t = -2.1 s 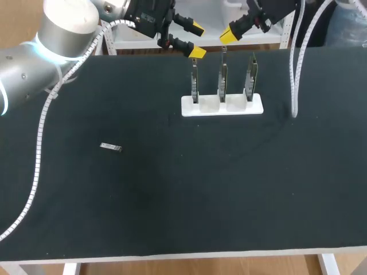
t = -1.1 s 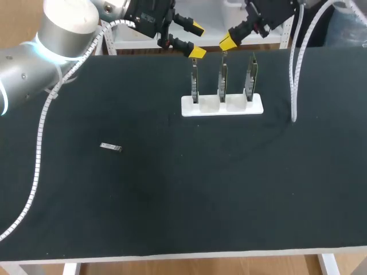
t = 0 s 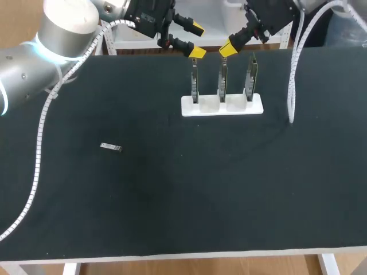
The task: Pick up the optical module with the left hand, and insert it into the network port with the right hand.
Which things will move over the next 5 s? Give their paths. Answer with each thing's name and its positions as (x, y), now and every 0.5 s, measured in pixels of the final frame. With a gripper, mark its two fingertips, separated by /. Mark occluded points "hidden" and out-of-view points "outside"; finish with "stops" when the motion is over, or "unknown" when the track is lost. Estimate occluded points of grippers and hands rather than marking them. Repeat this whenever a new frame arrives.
right gripper: (222, 54)/(220, 51) (222, 56)/(220, 52) (222, 57)/(220, 54) (222, 58)/(220, 55) (222, 59)/(220, 56) (221, 57)/(219, 53) (235, 41)/(234, 38) (263, 36)/(261, 33) (274, 38)/(273, 35) (281, 42)/(280, 38) (279, 43)/(278, 39)

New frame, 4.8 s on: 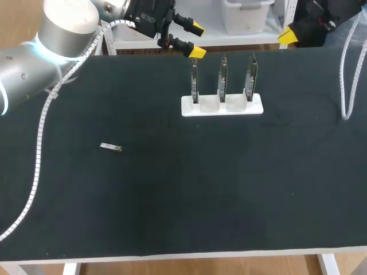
left gripper: (204, 54)/(203, 33) (204, 54)/(203, 33) (204, 54)/(203, 33) (204, 54)/(203, 33) (200, 42)/(200, 20) (171, 44)/(171, 23) (142, 65)/(143, 42) (128, 75)/(129, 52) (138, 82)/(142, 55) (121, 100)/(131, 74) (109, 111)/(117, 88)
right gripper: (280, 42)/(279, 39) (278, 44)/(276, 40) (278, 46)/(275, 38) (282, 52)/(272, 34) stops

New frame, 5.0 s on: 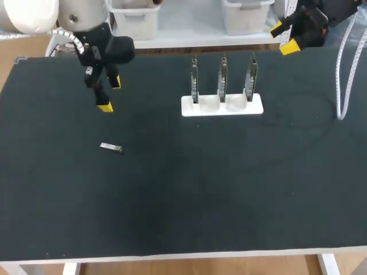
left gripper: (109, 111)/(117, 88) (96, 128)/(104, 104) (99, 136)/(107, 111) (102, 144)/(109, 118) (104, 151)/(112, 125) (106, 159)/(115, 132) (106, 165)/(115, 137) (100, 164)/(108, 136) (100, 163)/(108, 137) (100, 162)/(108, 136) (102, 163)/(111, 138)

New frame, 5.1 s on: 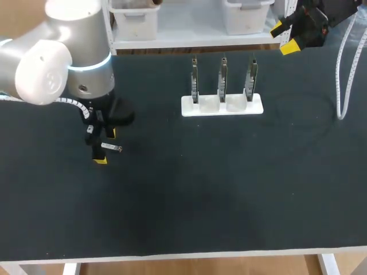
small silver optical module: (111, 147) (111, 147) (111, 147) (111, 147) (111, 149) (114, 147) (97, 125) (97, 123) (103, 112) (114, 93) (124, 76)
left gripper: (103, 163)/(112, 138) (102, 164)/(111, 138) (102, 164)/(110, 138) (103, 162)/(109, 141) (105, 155)/(107, 147) (107, 153)/(110, 145) (92, 132)/(95, 124) (92, 131)/(95, 124) (99, 121)/(101, 112) (111, 103)/(113, 94) (122, 86)/(124, 78)

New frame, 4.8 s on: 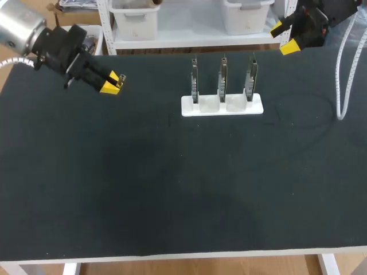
small silver optical module: (120, 82) (129, 67) (137, 52) (151, 39) (153, 32) (154, 37) (149, 33) (144, 8) (167, 16) (189, 23) (208, 27)
left gripper: (118, 92)/(120, 84) (128, 77)/(130, 69) (138, 62)/(140, 53) (152, 50)/(153, 42) (154, 43)/(156, 36) (155, 48)/(156, 41) (149, 44)/(151, 37) (144, 20)/(145, 13) (168, 28)/(169, 21) (191, 35)/(192, 28) (209, 38)/(210, 31)

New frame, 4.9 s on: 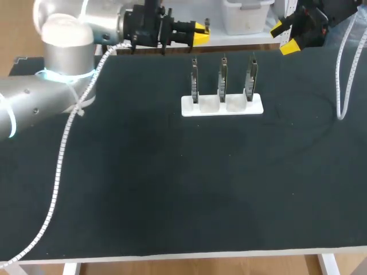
small silver optical module: (207, 27) (212, 26) (217, 27) (232, 32) (245, 30) (254, 29) (259, 32) (257, 31) (258, 32) (260, 34) (260, 35)
left gripper: (208, 38)/(209, 31) (213, 37)/(214, 30) (219, 38)/(219, 31) (234, 43)/(234, 36) (247, 41)/(247, 34) (256, 41)/(256, 33) (260, 43)/(260, 36) (259, 42)/(258, 35) (260, 43)/(259, 36) (262, 45)/(261, 37) (262, 46)/(261, 39)

